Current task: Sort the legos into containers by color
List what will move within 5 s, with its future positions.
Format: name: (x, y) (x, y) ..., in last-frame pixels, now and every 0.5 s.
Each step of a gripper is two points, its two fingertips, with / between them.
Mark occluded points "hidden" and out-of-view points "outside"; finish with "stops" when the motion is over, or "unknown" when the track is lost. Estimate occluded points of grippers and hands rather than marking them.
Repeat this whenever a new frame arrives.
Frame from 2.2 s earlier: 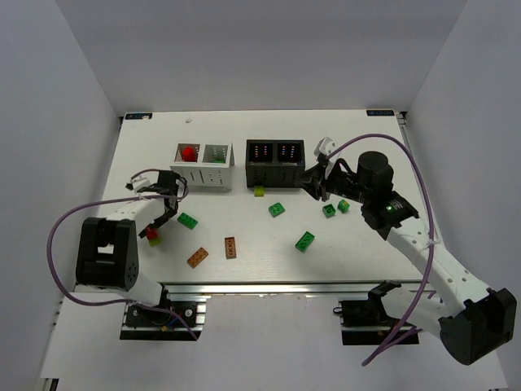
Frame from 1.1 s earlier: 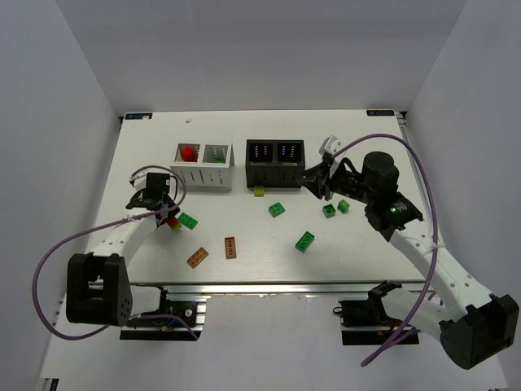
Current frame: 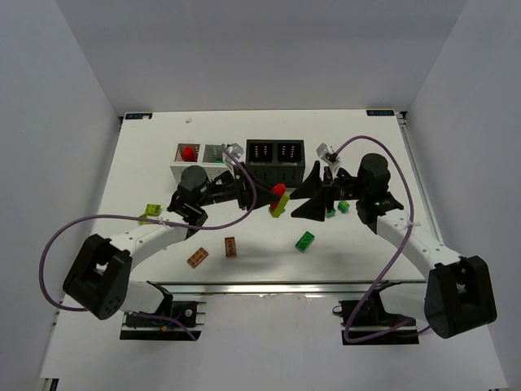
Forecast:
red brick: (277, 195) (278, 197) (281, 200) (282, 202) (265, 186) (237, 161) (200, 134) (196, 144) (191, 151) (189, 156) (189, 156)
long lime brick: (280, 205) (282, 207) (285, 210) (286, 212) (284, 212) (284, 211) (285, 210) (285, 210) (285, 211) (285, 209) (276, 191)
robot's left gripper: (277, 191)/(279, 197) (280, 194)/(281, 201) (283, 197)/(283, 204) (284, 200)/(284, 206) (280, 198)/(281, 205) (236, 156)/(240, 161) (197, 135)/(207, 134) (189, 142)/(198, 141) (185, 143)/(195, 143) (183, 141)/(197, 140) (187, 136)/(187, 136)
robot's right gripper: (290, 212)/(289, 196) (289, 213)/(287, 195) (287, 216)/(285, 198) (284, 213)/(283, 200) (283, 212)/(282, 204) (283, 211)/(283, 203) (285, 211)/(285, 203) (285, 211)/(285, 203) (285, 211)/(285, 204) (285, 211)/(285, 203) (279, 200)/(280, 192)

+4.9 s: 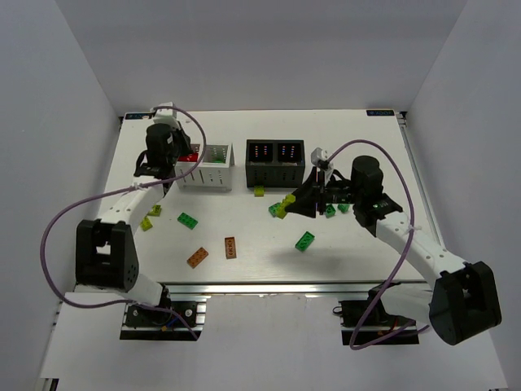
long lime brick: (285, 206) (250, 148) (259, 151) hidden hidden hidden hidden hidden hidden hidden hidden
robot's left gripper: (186, 138)/(188, 137) (176, 144)/(191, 142) (175, 143)/(190, 141) (176, 145)/(193, 142) (193, 147)/(193, 147) (190, 151)/(202, 149) (234, 174)/(251, 176) (237, 194)/(259, 198) (242, 194)/(265, 197) (246, 189)/(267, 190) (252, 190)/(261, 190)
robot's right gripper: (284, 207)/(285, 199) (248, 149)/(253, 142) (258, 150)/(265, 144) (257, 157)/(272, 144) (285, 190)/(287, 185) (296, 209)/(298, 205) (299, 207)/(308, 192) (301, 201)/(311, 185) stops

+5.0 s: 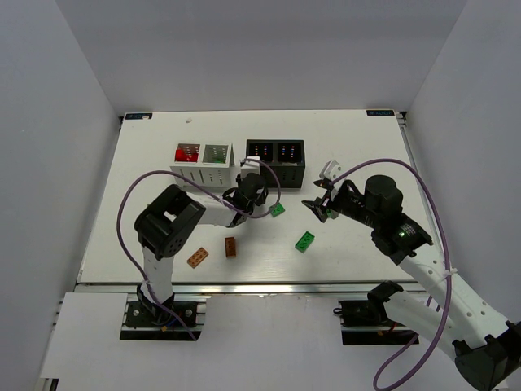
robot's left gripper: (252, 190)/(261, 190) (249, 186)/(259, 186) (254, 160)/(265, 161) (258, 152)/(268, 153) (245, 151)/(268, 153) (192, 154)/(195, 153) (148, 189)/(158, 174) (144, 203)/(156, 185) (144, 207)/(157, 189) (150, 212)/(165, 193) (148, 211)/(164, 192)

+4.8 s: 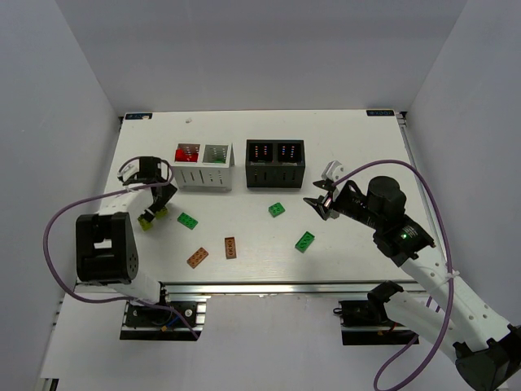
robot's left gripper: (151, 215)/(167, 197) (149, 215)/(166, 197) (150, 219)/(168, 202) (151, 218)/(168, 204) (158, 213)/(170, 203) (160, 212)/(171, 202) (165, 196)/(175, 185) (219, 180)/(231, 173) (258, 162)/(272, 160) (265, 159)/(279, 157) (269, 155)/(283, 154)

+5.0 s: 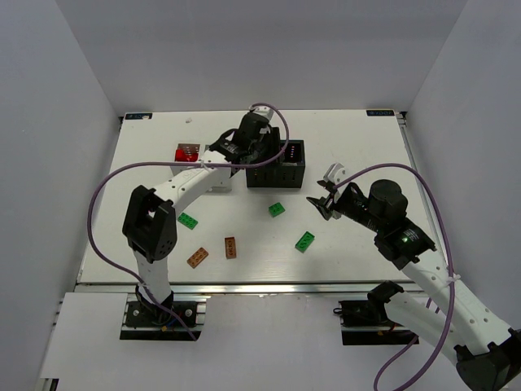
robot's left gripper: (268, 157)/(283, 157) (269, 161)/(283, 162) (269, 159)/(284, 160) (267, 160)/(281, 161) (259, 156)/(274, 157) (256, 144)/(271, 144) (251, 148)/(270, 149) (234, 154)/(260, 154) (201, 167)/(224, 164) (204, 168)/(223, 165) (200, 160)/(219, 156)
robot's right gripper: (307, 196)/(317, 182) (306, 197)/(316, 182) (306, 197)/(316, 182) (306, 197)/(316, 182) (306, 197)/(316, 182) (306, 197)/(316, 182) (306, 197)/(316, 182) (301, 207)/(315, 181) (298, 258)/(293, 230) (301, 250)/(291, 231) (307, 257)/(293, 240)

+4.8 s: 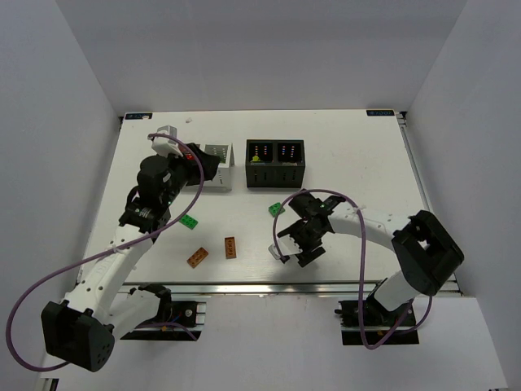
long green brick: hidden hidden hidden (287, 222) (283, 214) (277, 201) (273, 205) (273, 207) (246, 183) (220, 153) (217, 153)
robot's left gripper: (199, 160)/(218, 157) (201, 161)/(220, 158) (204, 161)/(223, 159) (212, 161)/(229, 160) (244, 181)/(257, 181) (262, 195)/(272, 196) (268, 201)/(272, 201) (272, 205)/(274, 205) (252, 188)/(255, 188) (213, 155)/(217, 155) (208, 154)/(215, 153)
robot's right gripper: (305, 258)/(292, 241) (308, 252)/(295, 235) (307, 247)/(298, 232) (302, 244)/(298, 236) (285, 210)/(286, 200) (274, 206)/(277, 196) (271, 205)/(275, 196) (273, 207)/(277, 198) (272, 208)/(281, 186) (281, 203)/(283, 195) (287, 195)/(288, 193)

